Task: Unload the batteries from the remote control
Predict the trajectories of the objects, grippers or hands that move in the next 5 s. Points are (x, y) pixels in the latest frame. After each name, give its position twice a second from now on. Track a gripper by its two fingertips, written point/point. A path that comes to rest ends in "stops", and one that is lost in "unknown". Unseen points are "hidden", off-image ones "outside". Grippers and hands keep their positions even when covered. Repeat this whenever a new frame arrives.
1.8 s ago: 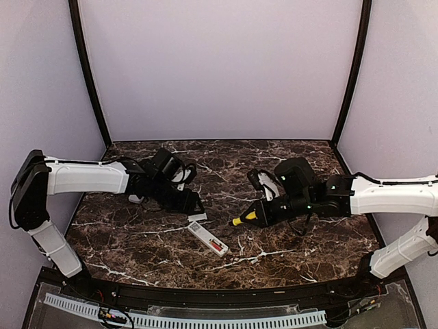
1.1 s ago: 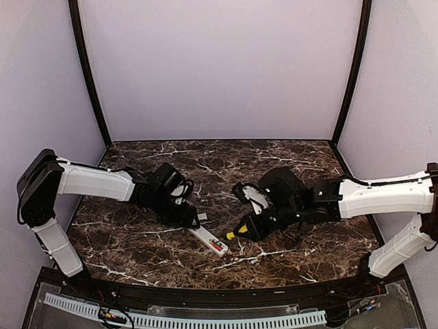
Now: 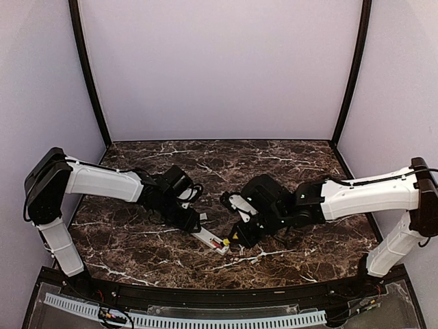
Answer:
yellow-handled screwdriver: (229, 240) (226, 230) (227, 232) (229, 236) (227, 237) (227, 239) (231, 237) (239, 225) (246, 213) (252, 209) (259, 198)
red battery: (216, 245) (217, 244) (217, 244) (217, 244) (217, 244) (217, 243) (214, 226) (212, 190) (220, 172) (226, 163) (230, 158)
narrow white battery cover: (198, 217) (198, 217) (198, 217) (198, 217) (198, 217) (198, 217) (198, 217) hidden hidden hidden (172, 205)
robot's left gripper: (186, 226)/(200, 230) (189, 225)/(201, 230) (190, 225)/(201, 230) (190, 225)/(201, 230) (190, 225)/(201, 229) (191, 225)/(202, 229) (191, 225)/(202, 229) (192, 224)/(202, 229) (188, 222)/(205, 229) (171, 200)/(190, 203) (133, 174)/(153, 173)
robot's right gripper: (230, 239)/(233, 237) (228, 227)/(230, 225) (229, 232)/(232, 230) (231, 235)/(234, 233) (227, 236)/(230, 234) (229, 240)/(232, 237) (233, 239)/(235, 236) (238, 231)/(241, 228) (247, 212)/(251, 210) (254, 208)/(257, 207) (263, 196)/(266, 195)

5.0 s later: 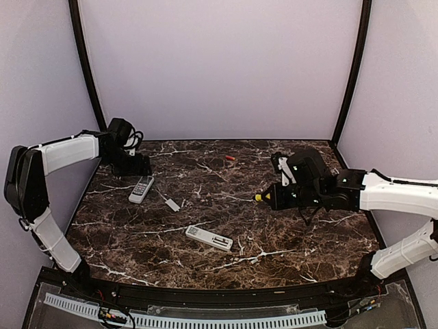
wide light grey remote control: (141, 189) (141, 189) (141, 189) (141, 189) (141, 189) (141, 189) (141, 189) (141, 189) (141, 189) (141, 190) (144, 174)
yellow-handled screwdriver: (260, 197) (264, 191) (261, 191) (254, 201) (249, 210) (243, 216) stops
robot's left gripper: (132, 174)/(152, 173) (128, 187)/(150, 188) (129, 191)/(149, 192) (129, 190)/(149, 192) (129, 187)/(149, 189) (129, 187)/(150, 189) (128, 190)/(147, 191) (127, 194)/(146, 195) (129, 194)/(146, 196) (133, 194)/(146, 195) (136, 183)/(149, 181)
robot's right gripper: (263, 195)/(266, 195) (268, 190)/(271, 190) (265, 189)/(268, 190) (255, 195)/(257, 196) (252, 195)/(266, 198) (261, 176)/(277, 178) (264, 176)/(281, 178) (264, 177)/(281, 179) (264, 178)/(281, 180) (266, 177)/(282, 179) (269, 171)/(286, 172)

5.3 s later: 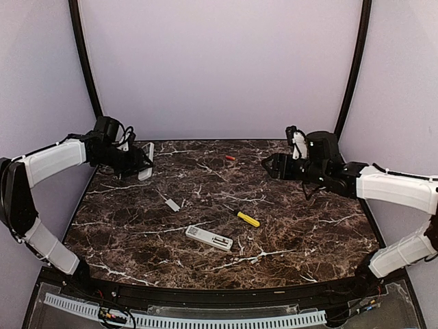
wide light grey remote control: (146, 161) (167, 152) (185, 148) (188, 151) (184, 149) (183, 152) (183, 153) (184, 154) (184, 155) (176, 153) (165, 150)
light grey battery cover: (146, 173) (171, 165) (187, 162) (192, 164) (194, 162) (193, 164) (193, 165) (192, 166) (193, 168) (199, 172) (207, 174)
robot's left gripper: (142, 171)/(153, 165) (167, 164)/(173, 152) (185, 162)/(188, 149) (189, 165)/(193, 152) (187, 163)/(191, 149) (185, 165)/(189, 151) (185, 166)/(189, 152) (185, 167)/(189, 153) (185, 169)/(189, 155) (183, 169)/(188, 155) (167, 163)/(172, 150)
robot's right gripper: (262, 163)/(279, 164) (218, 164)/(236, 158) (186, 175)/(201, 165) (184, 168)/(192, 164) (189, 165)/(193, 163) (189, 168)/(193, 166) (188, 170)/(193, 168) (185, 173)/(192, 169) (189, 178)/(194, 175) (195, 179)/(196, 178) (207, 175)/(208, 174)

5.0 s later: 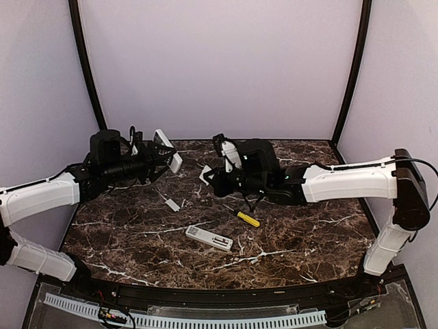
wide light grey remote control: (168, 151) (146, 148) (134, 142) (133, 140) (134, 140) (138, 141) (150, 136) (166, 134) (175, 136) (177, 140) (184, 158)
light grey battery cover: (206, 175) (203, 182) (190, 189) (186, 196) (184, 204) stops
robot's left gripper: (170, 164)/(174, 151) (144, 159)/(151, 151) (132, 153)/(139, 149) (133, 151)/(139, 147) (133, 151)/(139, 147) (133, 150)/(138, 146) (157, 146)/(156, 144) (176, 148)/(171, 148) (183, 151)/(178, 152) (184, 148)/(179, 149) (156, 148)/(161, 141)
robot's right gripper: (205, 175)/(206, 175) (204, 184)/(205, 184) (188, 190)/(189, 190) (183, 196)/(184, 196) (182, 200)/(188, 199) (185, 194)/(201, 191) (184, 159)/(196, 155) (179, 171)/(183, 166) (174, 169)/(178, 165) (175, 168)/(178, 166) (187, 185)/(195, 178)

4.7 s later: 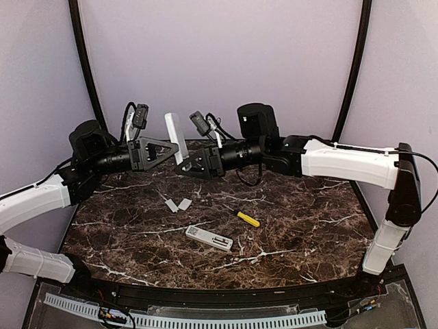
wide light grey remote control: (178, 141) (187, 165) (187, 176) (186, 182) (186, 183) (186, 191) (197, 200) (204, 204) (208, 206) (209, 215) (208, 215)
robot's left gripper: (178, 149)/(177, 148) (151, 147)/(159, 135) (165, 165)/(172, 155) (173, 174)/(177, 169) (174, 175)/(177, 172) (172, 184)/(174, 181) (185, 196)/(188, 194) (193, 199)/(196, 196) (195, 199)/(199, 196) (192, 214)/(200, 210) (182, 209)/(197, 204)
robot's right gripper: (176, 172)/(181, 168) (189, 192)/(199, 183) (193, 204)/(203, 192) (195, 206)/(204, 193) (193, 210)/(207, 191) (214, 183)/(235, 168) (222, 185)/(243, 175) (231, 200)/(252, 190) (241, 217)/(254, 209) (246, 222)/(257, 216) (249, 224)/(257, 219)

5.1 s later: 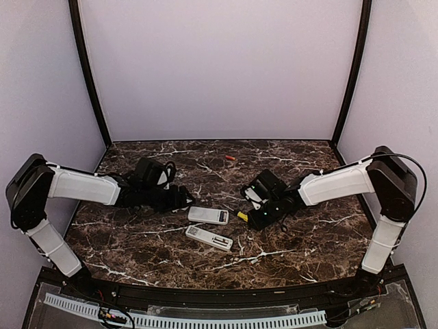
yellow-handled screwdriver: (242, 216) (232, 204) (222, 192) (216, 187) (215, 189) (214, 187) (214, 186) (212, 177) (209, 165) (207, 153) (206, 150)
robot's left gripper: (179, 206)/(195, 201) (171, 183)/(188, 177) (185, 169)/(195, 163) (188, 161)/(191, 157) (190, 163)/(191, 161) (192, 167)/(192, 165) (192, 166)/(192, 166) (182, 154)/(182, 154) (175, 140)/(175, 140) stops
robot's right gripper: (249, 224)/(257, 220) (252, 221)/(254, 220) (233, 192)/(234, 190) (230, 201)/(231, 200) (229, 203)/(230, 202) (228, 200)/(228, 199) (226, 199)/(227, 198) (227, 172)/(235, 169) (212, 157)/(219, 158) (208, 150)/(211, 152) (205, 150)/(208, 152)

